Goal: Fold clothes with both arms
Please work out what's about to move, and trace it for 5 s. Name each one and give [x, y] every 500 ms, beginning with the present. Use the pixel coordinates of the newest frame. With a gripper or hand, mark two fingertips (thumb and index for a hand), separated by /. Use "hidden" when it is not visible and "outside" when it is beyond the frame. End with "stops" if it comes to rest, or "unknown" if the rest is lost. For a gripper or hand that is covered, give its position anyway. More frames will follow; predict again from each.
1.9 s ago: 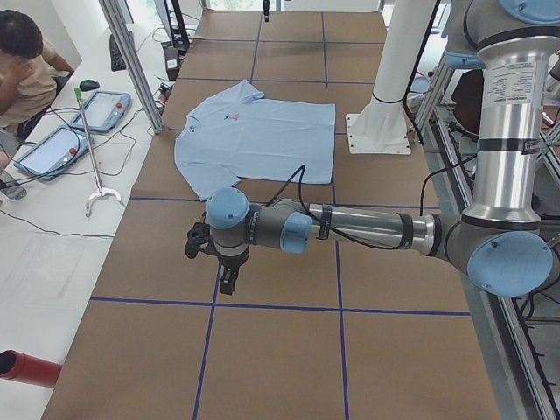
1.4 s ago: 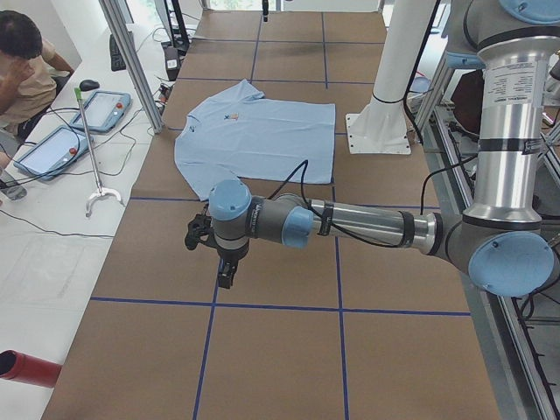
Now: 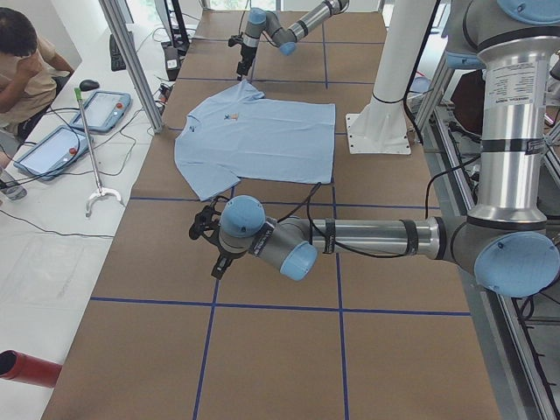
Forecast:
human hand on the left: [29, 54]/[38, 50] [28, 55]/[37, 51] [27, 56]/[36, 52] [26, 56]/[34, 53] [24, 57]/[32, 54] [24, 57]/[32, 54] [24, 56]/[32, 54] [33, 58]/[41, 56] [46, 67]/[53, 67] [50, 81]/[57, 82] [53, 95]/[60, 98]
robot's left gripper: [221, 270]/[237, 243] [220, 269]/[236, 243] [220, 269]/[236, 242] [220, 269]/[236, 243] [221, 271]/[236, 244] [219, 268]/[235, 241] [198, 227]/[210, 201] [192, 200]/[201, 179] [193, 195]/[198, 180] [197, 200]/[200, 187] [200, 201]/[203, 191]
robot's right gripper: [240, 81]/[246, 76] [240, 82]/[244, 78] [242, 82]/[245, 78] [243, 82]/[243, 82] [231, 93]/[231, 93] [225, 109]/[226, 109] [224, 112]/[230, 106] [229, 101]/[236, 95] [239, 90]/[245, 85] stops

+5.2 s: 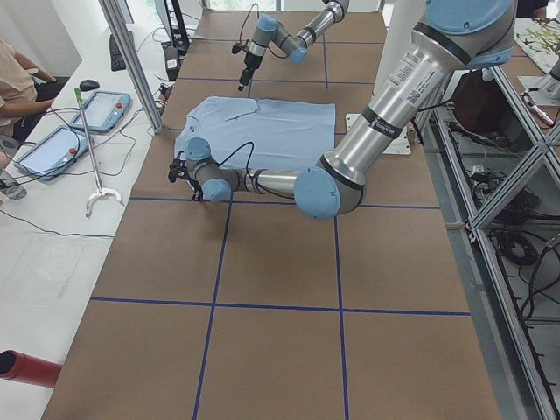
human hand on the left: [54, 100]/[61, 103] [54, 100]/[61, 103] [54, 100]/[61, 103] [54, 99]/[61, 103] [52, 97]/[59, 101] [50, 94]/[57, 99] [48, 95]/[54, 100] [45, 102]/[51, 108] [45, 107]/[51, 113] [45, 113]/[51, 117] [45, 114]/[51, 118]
robot's left gripper: [201, 200]/[203, 192] [199, 183]/[199, 182] [208, 151]/[208, 151] [216, 143]/[216, 142] [226, 134]/[227, 118] [243, 135]/[245, 119] [256, 144]/[257, 126] [260, 151]/[260, 133] [260, 153]/[260, 135] [260, 153]/[260, 135] [263, 149]/[263, 131]
robot's right gripper: [240, 91]/[246, 86] [241, 91]/[245, 86] [242, 92]/[246, 86] [242, 92]/[246, 87] [246, 91]/[252, 87] [284, 95]/[293, 91] [315, 100]/[324, 95] [320, 102]/[330, 97] [328, 108]/[337, 102] [331, 108]/[335, 105] [333, 103]/[333, 103]

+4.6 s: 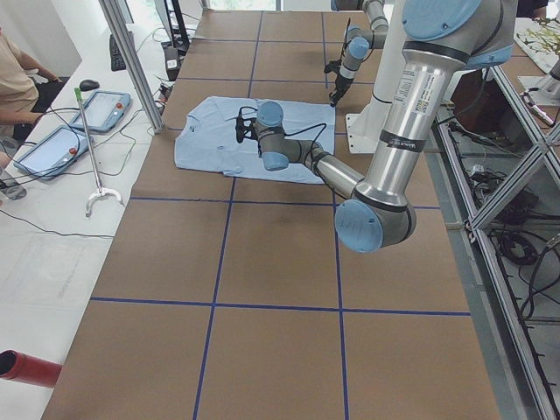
light blue T-shirt: [255, 140] [255, 140] [255, 140] [255, 140] [255, 140] [256, 138] [266, 134] [264, 135] [254, 137] [244, 137] [238, 137]
robot's left gripper: [260, 153]/[260, 135] [267, 150]/[267, 132] [301, 172]/[299, 155] [324, 183]/[321, 169] [328, 184]/[326, 173] [328, 170]/[328, 170] [349, 148]/[349, 147] [343, 142]/[343, 141] [281, 150]/[281, 149] [238, 156]/[238, 156] [219, 162]/[219, 162]
robot's right gripper: [331, 108]/[334, 106] [332, 102]/[332, 102] [329, 98]/[329, 98] [329, 98]/[329, 98] [329, 98]/[329, 98] [329, 97]/[329, 97] [339, 89]/[339, 89] [328, 84]/[328, 84] [283, 87]/[283, 87] [243, 86]/[243, 86] [228, 91]/[228, 91]

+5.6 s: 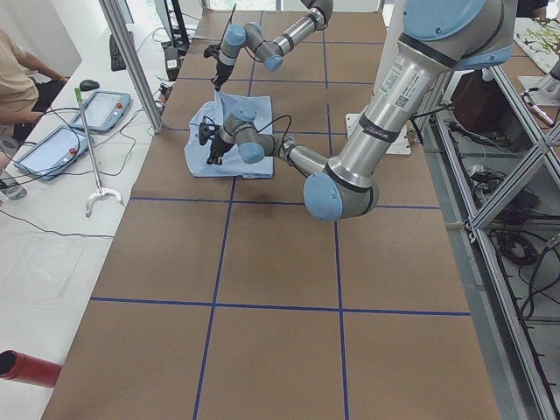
light blue T-shirt: [231, 138] [230, 139] [229, 139] [228, 139] [228, 139] [228, 139] [229, 139] [231, 138] [240, 134] [275, 120] [303, 109]
robot's left gripper: [209, 163]/[209, 162] [204, 160]/[204, 159] [203, 164]/[203, 163] [199, 164]/[199, 160] [194, 159]/[194, 155] [193, 158]/[193, 154] [193, 158]/[193, 153] [193, 158]/[193, 153] [193, 155]/[193, 151] [210, 135]/[211, 129] [245, 118]/[245, 112]
robot's right gripper: [218, 91]/[218, 91] [214, 88]/[214, 88] [212, 90]/[213, 90] [210, 92]/[218, 86] [238, 93]/[246, 87] [251, 98]/[260, 93] [257, 102]/[265, 97] [263, 100]/[264, 99] [274, 96]/[274, 96] [323, 81]/[323, 80] [350, 81]/[352, 78]

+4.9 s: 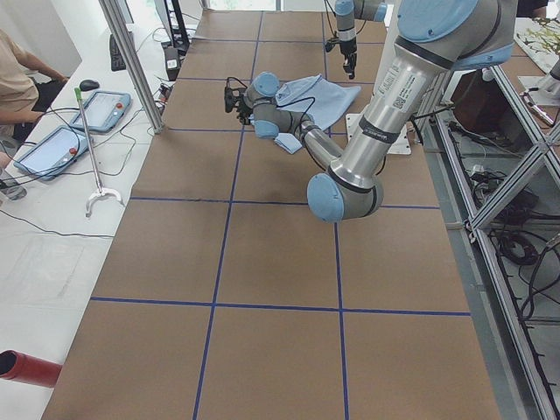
light blue T-shirt: [303, 109] [303, 109] [303, 109] [303, 109] [303, 109] [303, 109] [303, 109] [302, 110] [290, 118] [278, 125] [264, 130]
human hand on the right: [60, 81]/[68, 81] [39, 61]/[45, 59] [18, 42]/[22, 37] [6, 30]/[9, 24] [5, 30]/[9, 23] [2, 31]/[4, 23] stops
robot's left gripper: [239, 118]/[239, 112] [268, 122]/[267, 116] [289, 139]/[287, 133] [292, 149]/[289, 144] [292, 153]/[289, 147] [292, 154]/[289, 149] [292, 153]/[290, 149] [287, 148]/[287, 148] [259, 153]/[259, 153] [217, 144]/[217, 144] [191, 147]/[191, 147]
robot's right gripper: [352, 80]/[352, 79] [326, 78]/[333, 72] [281, 68]/[291, 65] [276, 70]/[286, 66] [276, 70]/[285, 66] [276, 71]/[285, 66] [275, 71]/[285, 67] [275, 72]/[284, 68] [275, 72]/[284, 68] [272, 75]/[282, 71] [270, 79]/[280, 75]

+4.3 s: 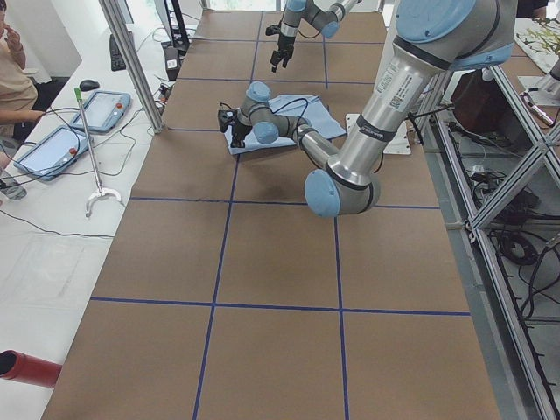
light blue T-shirt: [283, 123] [269, 128] [255, 133] stops
human hand on the right: [6, 31]/[5, 24] [6, 33]/[6, 26] [6, 34]/[6, 27] [6, 34]/[6, 27] [6, 34]/[6, 28] [6, 34]/[7, 28] [6, 34]/[7, 27] [7, 34]/[9, 28] [17, 40]/[22, 35] [27, 46]/[34, 42] [17, 38]/[22, 33]
robot's left gripper: [234, 147]/[234, 147] [196, 146]/[196, 146] [194, 142]/[194, 137] [206, 146]/[205, 140] [208, 152]/[207, 145] [210, 153]/[209, 146] [214, 154]/[213, 147] [216, 156]/[215, 149] [218, 156]/[217, 149] [218, 155]/[217, 147] [221, 151]/[220, 144]
robot's right gripper: [274, 73]/[284, 69] [270, 78]/[280, 74] [274, 85]/[283, 81] [287, 103]/[292, 97] [295, 114]/[292, 102] [299, 118]/[294, 104] [304, 121]/[298, 106] [298, 116]/[292, 102] [297, 97]/[290, 84] [290, 98]/[283, 84] [282, 108]/[283, 96]

